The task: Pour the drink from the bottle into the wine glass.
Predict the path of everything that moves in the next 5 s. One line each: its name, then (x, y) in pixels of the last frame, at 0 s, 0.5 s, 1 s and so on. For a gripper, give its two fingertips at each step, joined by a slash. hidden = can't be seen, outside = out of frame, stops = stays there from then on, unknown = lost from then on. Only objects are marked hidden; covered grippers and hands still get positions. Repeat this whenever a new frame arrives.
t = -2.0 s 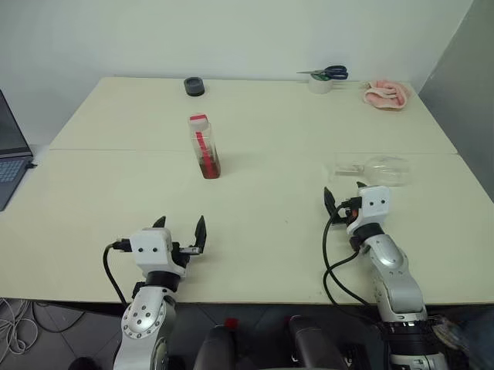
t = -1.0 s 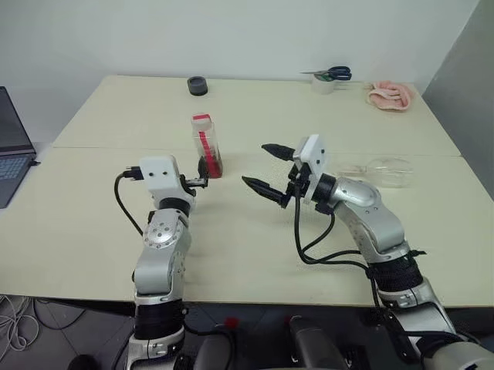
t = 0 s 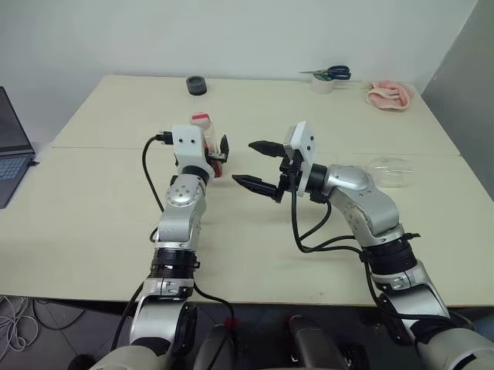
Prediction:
clear plastic drink bottle with red stripe: (206, 149) (206, 149) (206, 149) (202, 149) (208, 163) (233, 175) (245, 180) (251, 181) (259, 181) (255, 178) (252, 175)
white bottle cap with red stripe: (199, 121) (199, 121) (199, 121) (196, 121) (201, 135) (228, 147) (242, 150) (249, 152) (254, 154) (251, 151) (248, 147)
left gripper: (190, 136)/(225, 135) (189, 131)/(223, 130) (194, 131)/(218, 129) (188, 132)/(210, 130) (192, 141)/(218, 148) (219, 152)/(244, 166) (234, 155)/(258, 167) (240, 158)/(265, 171) (247, 160)/(272, 174) (243, 156)/(267, 172) (240, 153)/(262, 169)
right gripper: (232, 176)/(249, 144) (237, 170)/(255, 142) (240, 165)/(258, 138) (241, 163)/(259, 135) (242, 148)/(262, 116) (222, 156)/(239, 124) (219, 149)/(235, 128) (228, 154)/(235, 137) (235, 160)/(238, 140) (236, 159)/(248, 135) (237, 158)/(258, 130)

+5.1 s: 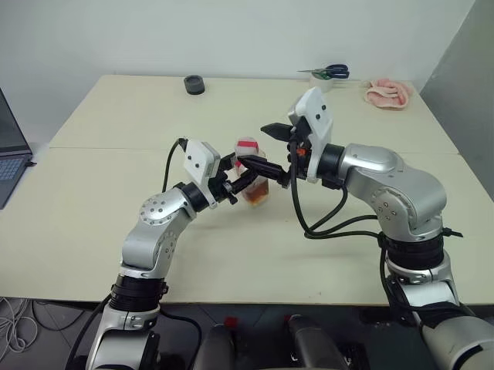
white bottle cap with red stripe: (247, 146) (246, 146) (247, 146) (251, 147) (249, 150) (248, 150) (248, 150) (248, 152) (247, 153) stops
left gripper: (239, 152)/(261, 169) (238, 151)/(260, 168) (238, 151)/(260, 167) (243, 153)/(266, 167) (240, 156)/(262, 170) (240, 156)/(262, 171) (239, 157)/(261, 172) (239, 158)/(260, 172) stops
right gripper: (237, 157)/(260, 129) (234, 155)/(255, 133) (235, 154)/(250, 137) (244, 160)/(249, 136) (244, 162)/(247, 126) (239, 160)/(252, 130) (234, 159)/(257, 134) (234, 156)/(251, 140) (235, 157)/(245, 143) (237, 165)/(237, 147) (237, 163)/(245, 138)

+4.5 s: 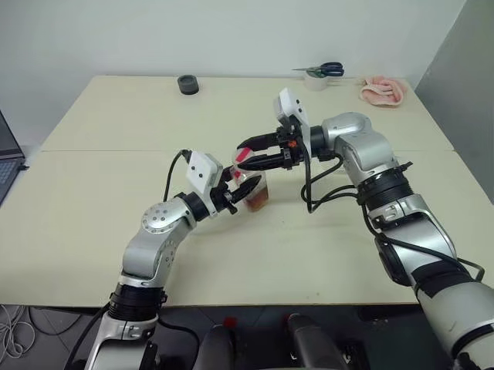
clear plastic drink bottle with red stripe: (252, 181) (250, 179) (248, 177) (246, 173) (247, 171) (249, 171) (249, 176) (251, 179) (264, 189) (272, 197) (274, 200)
white bottle cap with red stripe: (244, 156) (244, 154) (244, 151) (243, 147) (244, 145) (247, 145) (246, 150) (250, 152) (264, 161) (273, 170) (276, 173)
left gripper: (240, 163)/(261, 176) (239, 161)/(260, 174) (237, 159)/(258, 171) (236, 155)/(257, 168) (237, 153)/(258, 166) (239, 154)/(261, 166) (238, 158)/(260, 170) (242, 160)/(263, 173) (257, 169)/(277, 185) (265, 177)/(285, 195) (267, 179)/(286, 198)
right gripper: (237, 165)/(237, 147) (237, 163)/(245, 138) (237, 161)/(251, 131) (233, 154)/(249, 135) (234, 152)/(248, 136) (239, 155)/(247, 135) (242, 160)/(248, 136) (252, 160)/(263, 128) (254, 171)/(271, 140) (249, 177)/(267, 147) (264, 186)/(281, 157)

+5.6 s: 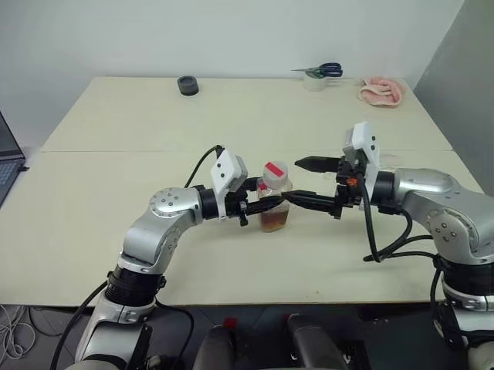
clear plastic drink bottle with red stripe: (274, 199) (276, 203) (276, 204) (276, 206) (264, 199) (220, 180) (162, 159) (155, 157) stops
white bottle cap with red stripe: (276, 172) (279, 176) (279, 177) (279, 179) (282, 141) (265, 96) (237, 72) hidden hidden hidden hidden
left gripper: (266, 178)/(285, 198) (269, 182)/(288, 202) (270, 183)/(289, 204) (270, 185)/(289, 206) (256, 180)/(276, 197) (208, 164)/(230, 174) (145, 147)/(169, 148) (134, 162)/(164, 163) (137, 199)/(168, 201) (176, 210)/(203, 220) (232, 190)/(254, 213)
right gripper: (281, 193)/(294, 163) (253, 188)/(272, 158) (258, 186)/(275, 157) (277, 191)/(291, 162) (286, 183)/(301, 154) (273, 176)/(290, 148) (239, 175)/(260, 150) (235, 176)/(258, 152) (265, 172)/(287, 152) (302, 167)/(320, 157) (334, 162)/(344, 162)

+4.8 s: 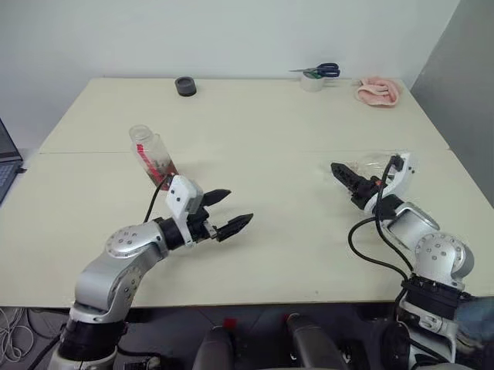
clear wine glass: (369, 168) (369, 168) (369, 168) (368, 165) (362, 157) (329, 139) (285, 124) (257, 146) (243, 160) (247, 162) (249, 162)
left gripper: (231, 191)/(253, 214) (234, 187)/(255, 210) (227, 187)/(249, 210) (228, 179)/(250, 205) (236, 177)/(257, 203) (233, 181)/(255, 207) (226, 187)/(249, 212) (216, 195)/(239, 219) (209, 196)/(234, 220) (201, 195)/(228, 217) (151, 197)/(183, 202)
right gripper: (331, 164)/(343, 165) (338, 158)/(347, 157) (343, 148)/(350, 149) (344, 152)/(350, 154) (336, 150)/(343, 152) (305, 144)/(311, 144) (269, 141)/(275, 142) (249, 163)/(256, 161) (232, 178)/(244, 170) (223, 182)/(249, 160) (264, 198)/(284, 173)

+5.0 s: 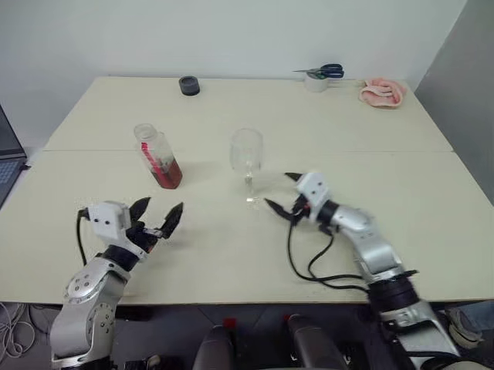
clear plastic drink bottle with red stripe: (157, 156) (157, 156) (161, 155) (161, 155) (161, 155) (164, 155) (210, 114) (219, 113) (215, 111) (218, 101) (216, 92)
left gripper: (151, 197)/(183, 202) (138, 170)/(174, 177) (127, 160)/(164, 165) (135, 145)/(168, 153) (145, 137)/(178, 148) (151, 139)/(176, 146) (201, 95)/(226, 114) (227, 94)/(237, 120) (232, 98)/(230, 124) (237, 92)/(228, 118) (235, 82)/(226, 109)
right gripper: (264, 198)/(284, 173) (305, 154)/(309, 109) (280, 169)/(279, 122) (265, 143)/(272, 101) (258, 141)/(267, 99) (264, 138)/(277, 99) (316, 171)/(341, 138) (328, 185)/(356, 155) (324, 185)/(352, 154) (319, 181)/(347, 150) (320, 179)/(349, 149)

